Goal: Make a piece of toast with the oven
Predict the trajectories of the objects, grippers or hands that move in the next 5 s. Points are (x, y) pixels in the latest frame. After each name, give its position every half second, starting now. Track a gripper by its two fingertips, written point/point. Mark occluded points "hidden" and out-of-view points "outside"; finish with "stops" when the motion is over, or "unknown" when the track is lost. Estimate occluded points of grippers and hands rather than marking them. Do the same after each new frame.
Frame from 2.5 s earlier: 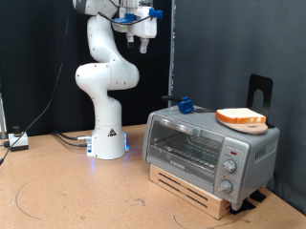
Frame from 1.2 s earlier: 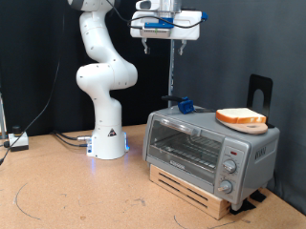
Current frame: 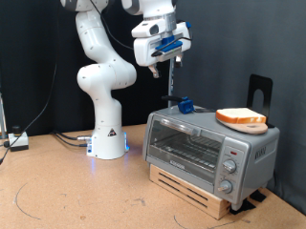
glass oven door with grey handle: (183, 150) (183, 150) (183, 150) (183, 150) (183, 150) (183, 150) (180, 151) (178, 153) (176, 154) (174, 155) (173, 157)
gripper: (159, 76)/(177, 68) (153, 89)/(171, 78) (151, 98)/(170, 87) (163, 95)/(178, 79) (158, 118)/(174, 104) (155, 128)/(171, 115) (152, 134)/(169, 122) (144, 136)/(163, 125) (136, 141)/(157, 131) (132, 155)/(154, 145) (131, 159)/(154, 150)

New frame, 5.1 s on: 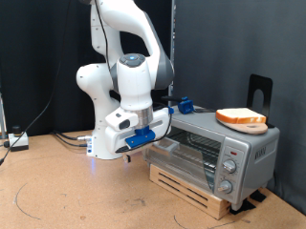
glass oven door with grey handle: (173, 157) (171, 159) (170, 159) (170, 160) (170, 160) (170, 160) (168, 162) (164, 167) (162, 173) (160, 179) (159, 186)
gripper: (130, 160)/(153, 150) (126, 163)/(149, 154) (127, 163)/(151, 153) (129, 162)/(152, 152) (129, 162)/(153, 152) (131, 161)/(154, 151) (128, 161)/(152, 151) (119, 168)/(144, 160) (116, 182)/(143, 174) (114, 192)/(141, 184) (111, 204)/(138, 196)

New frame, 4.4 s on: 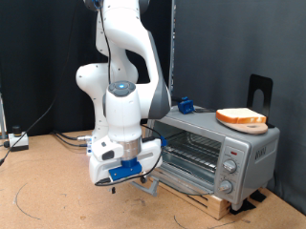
glass oven door with grey handle: (160, 177) (159, 184) (159, 188) stops
gripper: (115, 190)/(142, 182) (111, 201)/(138, 194) (108, 213)/(135, 207) (96, 208)/(125, 202) (103, 198)/(130, 187) (117, 173)/(139, 155) (119, 149)/(139, 130) (133, 137)/(145, 115) (145, 120)/(149, 99) (167, 101)/(163, 83) (173, 87)/(165, 72)

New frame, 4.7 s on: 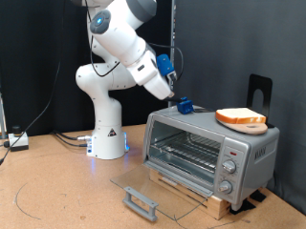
gripper: (171, 93)/(164, 77) (175, 86)/(167, 73) (182, 79)/(172, 70) (178, 71)/(171, 65) (179, 75)/(171, 70) (181, 93)/(172, 86) (186, 104)/(176, 97) (192, 108)/(181, 101) (192, 109)/(183, 103) stops

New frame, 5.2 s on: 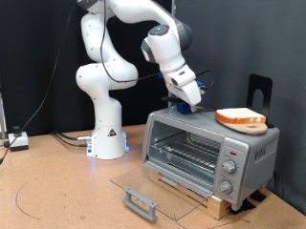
metal spatula with black handle and blue grip block: (186, 105) (186, 105) (186, 105) (187, 105) (188, 102) (188, 94) (179, 93) (169, 97) (162, 100) (155, 103) (161, 108)
gripper: (192, 109)/(184, 104) (193, 110)/(182, 103) (192, 110)/(180, 103) (190, 109)/(182, 104) (188, 108)/(183, 105) (189, 93)/(184, 90) (182, 95)/(179, 92) (158, 100)/(158, 97) (153, 103)/(153, 100) (151, 106)/(151, 102) (159, 113)/(158, 110)

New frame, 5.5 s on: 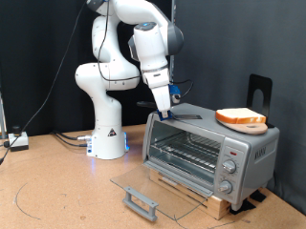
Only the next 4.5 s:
metal spatula with black handle and blue grip block: (168, 113) (164, 113) (153, 117) (134, 120) (112, 118) (88, 118) (72, 133) (71, 154) (76, 175) (86, 171)
gripper: (165, 116)/(164, 112) (162, 115)/(164, 110) (147, 119)/(151, 114) (120, 121)/(128, 117) (101, 118)/(109, 113) (75, 117)/(81, 112) (59, 131)/(66, 126) (57, 155)/(64, 149) (67, 176)/(73, 169) (77, 178)/(81, 171)

